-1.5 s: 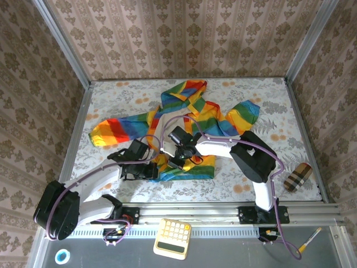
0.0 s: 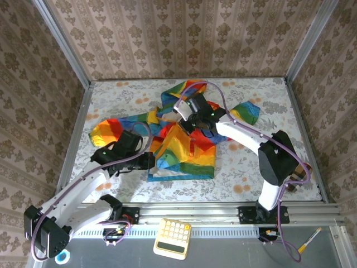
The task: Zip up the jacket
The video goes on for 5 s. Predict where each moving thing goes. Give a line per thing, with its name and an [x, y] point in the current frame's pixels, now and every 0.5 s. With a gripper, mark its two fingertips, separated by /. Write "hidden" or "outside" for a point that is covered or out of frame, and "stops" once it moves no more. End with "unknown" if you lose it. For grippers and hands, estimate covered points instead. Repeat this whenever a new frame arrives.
robot's left gripper: [154, 163]/[154, 163] [152, 165]/[152, 165] [148, 170]/[148, 170] [150, 167]/[150, 167] [152, 162]/[152, 162] [132, 158]/[140, 157] [114, 134]/[132, 133] [102, 139]/[122, 137] [105, 133]/[125, 131] [107, 128]/[126, 127] [107, 128]/[126, 127]
robot's right gripper: [181, 123]/[181, 123] [188, 108]/[188, 108] [199, 88]/[199, 88] [197, 84]/[197, 84] [203, 85]/[205, 84] [210, 87]/[218, 84] [214, 109]/[230, 104] [235, 129]/[255, 127] [242, 129]/[263, 129] [242, 128]/[262, 129] [241, 122]/[260, 123]

